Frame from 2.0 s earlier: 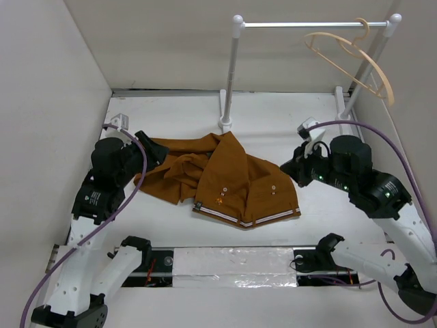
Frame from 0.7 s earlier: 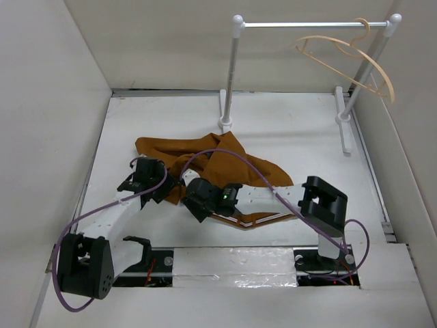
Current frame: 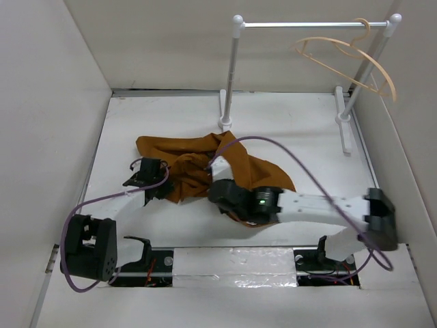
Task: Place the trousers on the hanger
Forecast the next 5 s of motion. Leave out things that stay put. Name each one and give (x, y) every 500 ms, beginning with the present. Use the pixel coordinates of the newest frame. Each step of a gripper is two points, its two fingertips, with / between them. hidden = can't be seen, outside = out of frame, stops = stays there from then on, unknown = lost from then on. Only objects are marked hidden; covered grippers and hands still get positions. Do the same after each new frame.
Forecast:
brown trousers: (216, 174) (241, 162) (253, 164) (252, 164) (248, 161) (238, 153) (237, 159) (236, 160) (236, 160) (236, 157) (223, 156)
robot's left gripper: (171, 189)/(172, 188) (147, 171)/(148, 169) (156, 178)/(165, 169) (160, 187)/(168, 179) (154, 156)/(156, 155) (119, 141)/(128, 133) (142, 176)/(149, 170) (182, 208)/(189, 203) (191, 202)/(200, 195) (161, 146)/(163, 145) (97, 154)/(99, 152)
robot's right gripper: (219, 193)/(219, 193) (318, 150)/(318, 150) (335, 132)/(343, 135) (296, 143)/(296, 143) (274, 184)/(281, 182) (268, 185)/(276, 182) (276, 180)/(276, 180) (272, 182)/(272, 182) (266, 187)/(271, 184) (273, 182)/(273, 182) (279, 181)/(279, 181)

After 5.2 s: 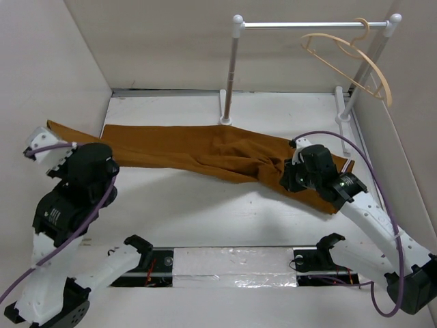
brown trousers: (217, 156) (209, 166) (211, 166) (212, 165) (230, 159) (246, 160) (226, 174) (228, 177) (229, 175) stops
robot's left gripper: (76, 151)/(79, 149) (59, 150)/(60, 148) (101, 136)/(103, 134) (97, 130)/(100, 129) (87, 108)/(90, 106) (71, 103)/(73, 101) (73, 150)/(76, 147) (86, 162)/(88, 160) (93, 163)/(96, 162) (94, 168)/(96, 166) (106, 168)/(108, 167)
robot's right gripper: (280, 182)/(282, 181) (302, 173)/(319, 176) (331, 174)/(346, 186) (330, 177)/(330, 177) (342, 116)/(342, 116) (345, 131)/(345, 131) (348, 138)/(364, 150) (339, 165)/(353, 177) (333, 182)/(334, 183) (323, 146)/(323, 146) (343, 164)/(346, 167)

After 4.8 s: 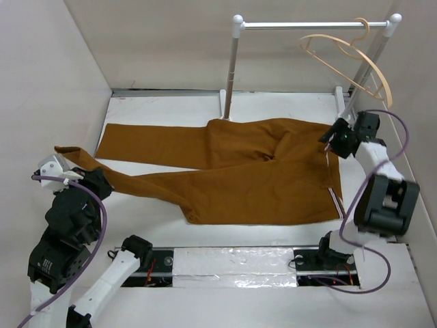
brown trousers: (229, 172) (229, 171) (226, 167) (226, 163) (225, 162) (225, 161) (224, 163) (237, 169) (244, 176) (238, 163) (235, 150)
robot's left gripper: (98, 168)/(101, 166) (108, 171)/(111, 170) (109, 173)/(111, 172) (114, 175)/(116, 174) (100, 169)/(102, 168) (118, 149)/(120, 147) (95, 158)/(97, 156) (83, 144)/(85, 142) (104, 155)/(106, 154) (110, 136)/(112, 134) (90, 133)/(92, 131)
robot's right gripper: (321, 140)/(332, 149) (330, 198)/(333, 202) (320, 176)/(321, 177) (346, 180)/(352, 191) (338, 181)/(343, 188) (341, 178)/(341, 178) (343, 184)/(343, 184) (382, 181)/(382, 181) (385, 176)/(385, 176) (379, 142)/(379, 142) (369, 121)/(369, 121)

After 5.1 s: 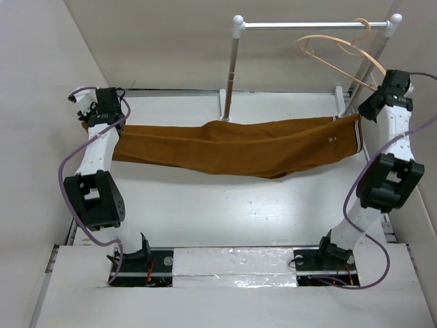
brown trousers: (234, 146) (234, 146) (234, 146) (234, 146) (234, 147) (238, 151) stops
beige clothes hanger: (350, 59) (336, 46) (343, 59) (358, 64) (346, 67) (348, 68) (350, 68) (348, 68) (354, 65) (352, 64) (348, 64)
robot's left gripper: (92, 130)/(93, 129) (96, 126)/(98, 125) (101, 117)/(102, 115) (104, 121)/(105, 120) (89, 127)/(91, 126) (104, 126)/(106, 124) (109, 113)/(112, 111) (102, 126)/(118, 111) (113, 145)/(118, 139) (118, 139)/(125, 130) (124, 130)/(125, 128)
robot's right gripper: (364, 113)/(364, 113) (349, 112)/(350, 113) (356, 134)/(356, 134) (341, 152)/(347, 161) (340, 156)/(340, 156) (357, 159)/(357, 159) (345, 157)/(353, 169) (309, 153)/(309, 153) (271, 172)/(271, 172) (268, 165)/(268, 165) (262, 170)/(262, 170)

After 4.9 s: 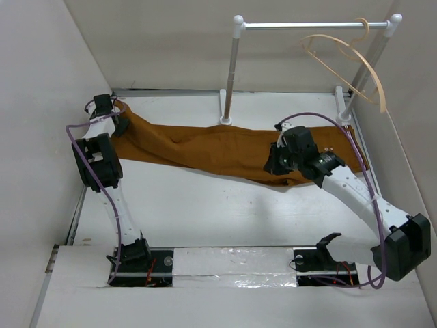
robot's left gripper: (123, 132)/(125, 129) (114, 125)/(115, 124) (100, 143)/(110, 132) (102, 133)/(111, 123) (109, 134)/(116, 127) (111, 137)/(113, 136) (110, 135)/(111, 134) (106, 110)/(107, 109) (110, 128)/(121, 118) (106, 131)/(117, 120) (106, 148)/(114, 138)
robot's right gripper: (264, 168)/(264, 168) (263, 171)/(263, 171) (271, 168)/(271, 168) (272, 171)/(272, 171) (267, 178)/(268, 178) (266, 181)/(267, 181) (266, 178)/(267, 178) (267, 177)/(268, 177) (266, 168)/(267, 168) (263, 172)/(264, 172) (264, 174)/(264, 174)

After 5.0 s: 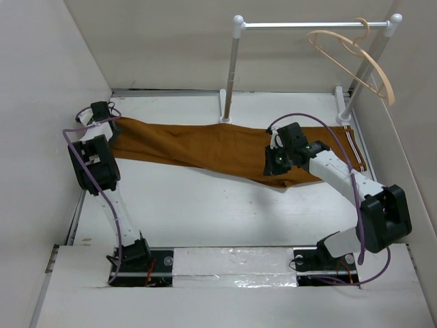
brown trousers: (238, 150) (238, 150) (238, 150) (239, 151) (239, 151) (239, 151) (239, 151) (239, 150) (239, 160) (245, 179) (246, 182)
beige clothes hanger: (354, 60) (351, 63) (355, 62) (356, 62) (348, 65) (349, 65) (354, 64) (349, 66) (350, 65) (354, 65) (346, 66)
robot's left gripper: (106, 147)/(114, 137) (107, 143)/(108, 141) (100, 140)/(101, 138) (101, 159)/(108, 150) (103, 165)/(111, 155) (106, 165)/(113, 154) (109, 157)/(111, 155) (108, 153)/(109, 151) (102, 148)/(103, 146) (102, 184)/(103, 182) (136, 137)/(139, 134)
robot's right gripper: (264, 174)/(264, 174) (264, 174)/(265, 174) (265, 175)/(266, 175) (276, 167)/(277, 167) (319, 166)/(329, 173) (345, 173)/(351, 186) (344, 173)/(346, 182) (348, 172)/(348, 172) (364, 162)/(364, 162) (353, 194)/(353, 194) (353, 190)/(361, 211)

